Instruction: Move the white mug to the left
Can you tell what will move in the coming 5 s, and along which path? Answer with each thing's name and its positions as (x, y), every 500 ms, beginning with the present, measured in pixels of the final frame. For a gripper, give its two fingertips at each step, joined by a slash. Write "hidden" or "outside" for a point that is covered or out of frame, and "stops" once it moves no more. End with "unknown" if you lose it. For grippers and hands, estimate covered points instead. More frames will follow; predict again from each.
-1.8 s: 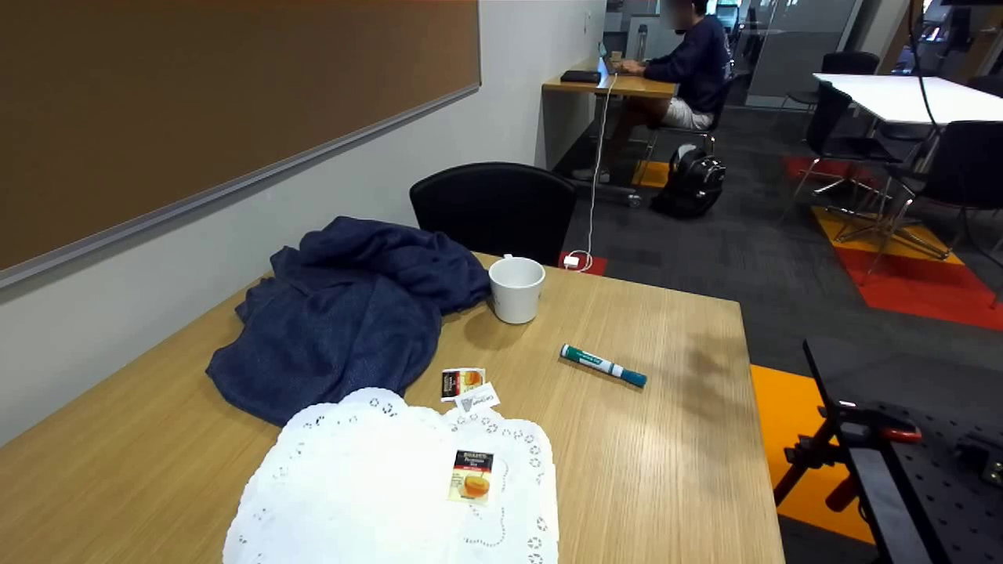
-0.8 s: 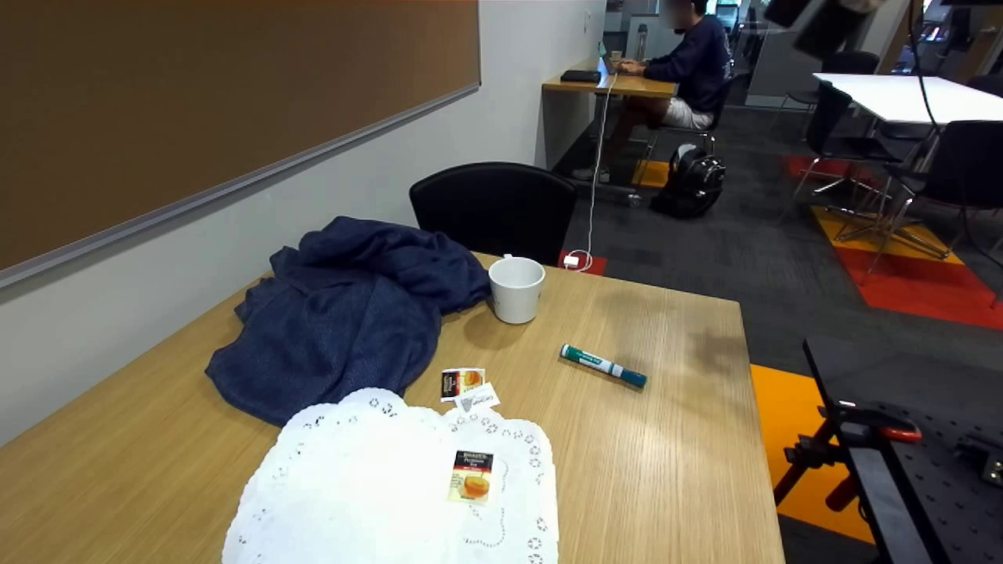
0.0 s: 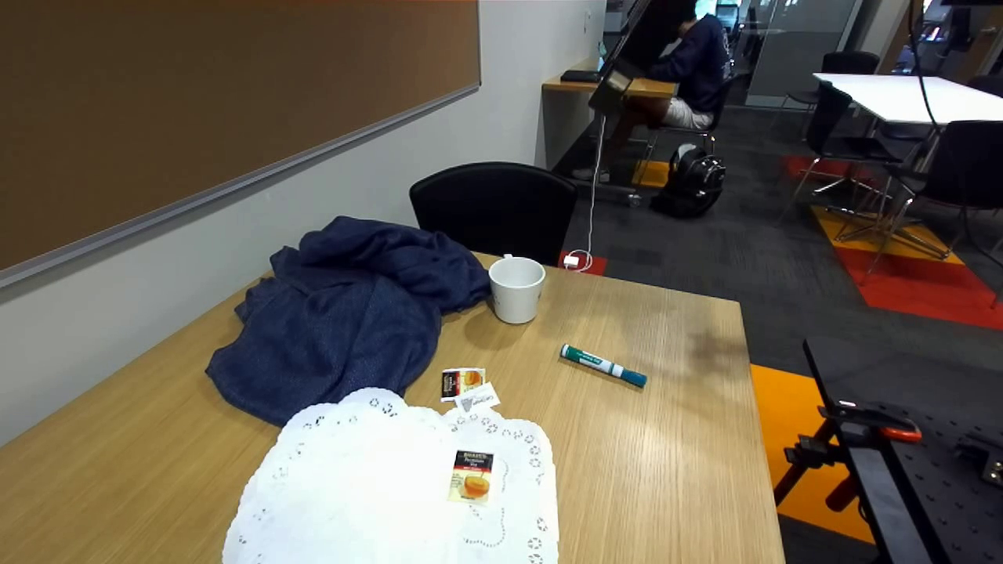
gripper: (603, 77)/(595, 107) (586, 133)/(573, 165) (583, 142)/(569, 173) (564, 163)/(545, 193) (531, 208)/(516, 239) (533, 243)/(522, 272) (528, 269)/(519, 300) (516, 280)/(508, 311) (508, 291)/(504, 306) (505, 294)/(504, 298) (502, 299)/(501, 303)

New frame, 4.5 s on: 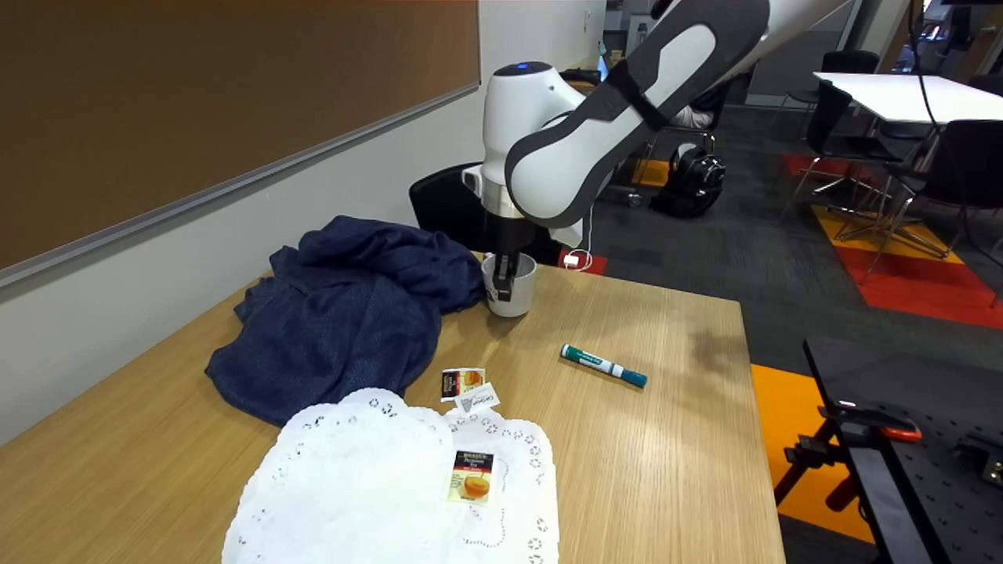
white mug: (508, 284) (504, 290) (511, 298) (520, 310) (524, 335) (526, 355) (525, 368) (519, 390) (506, 423) (504, 437) (504, 447)
black and orange tea packet: (472, 476) (472, 476) (472, 476) (472, 476) (472, 476) (472, 476) (472, 476) (469, 478) (463, 481) (457, 485) (451, 489)
gripper: (505, 294)/(504, 298) (501, 300)/(500, 304) (500, 307)/(499, 312) (524, 323)/(524, 328) (529, 349)/(530, 355) (530, 376)/(532, 382) (529, 381)/(531, 387) (529, 407)/(531, 414) (517, 442)/(520, 450) (512, 471)/(516, 480) (499, 472)/(516, 513)

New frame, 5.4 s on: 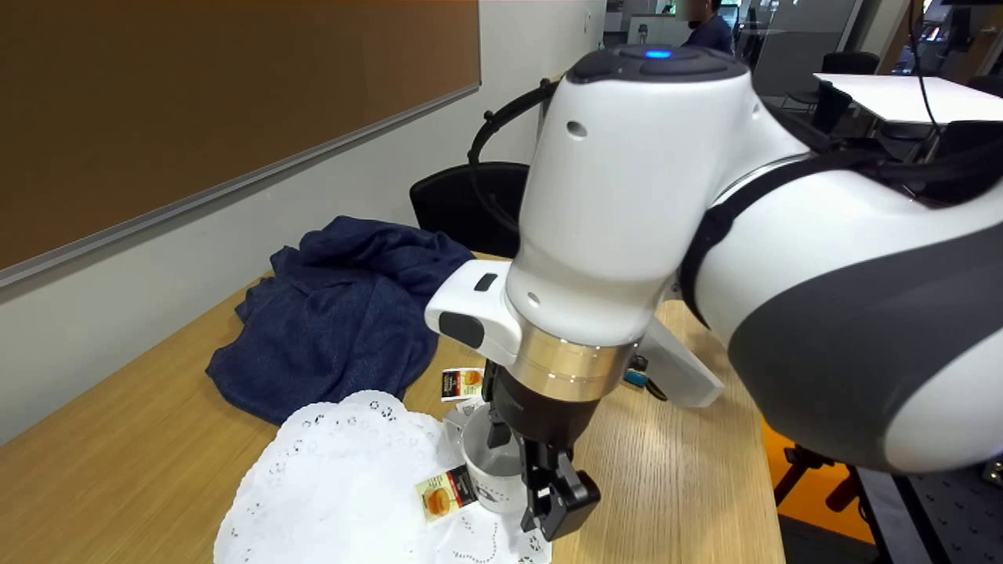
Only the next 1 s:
gripper: (497, 447)/(529, 518) (529, 379)/(565, 472) (569, 308)/(596, 394)

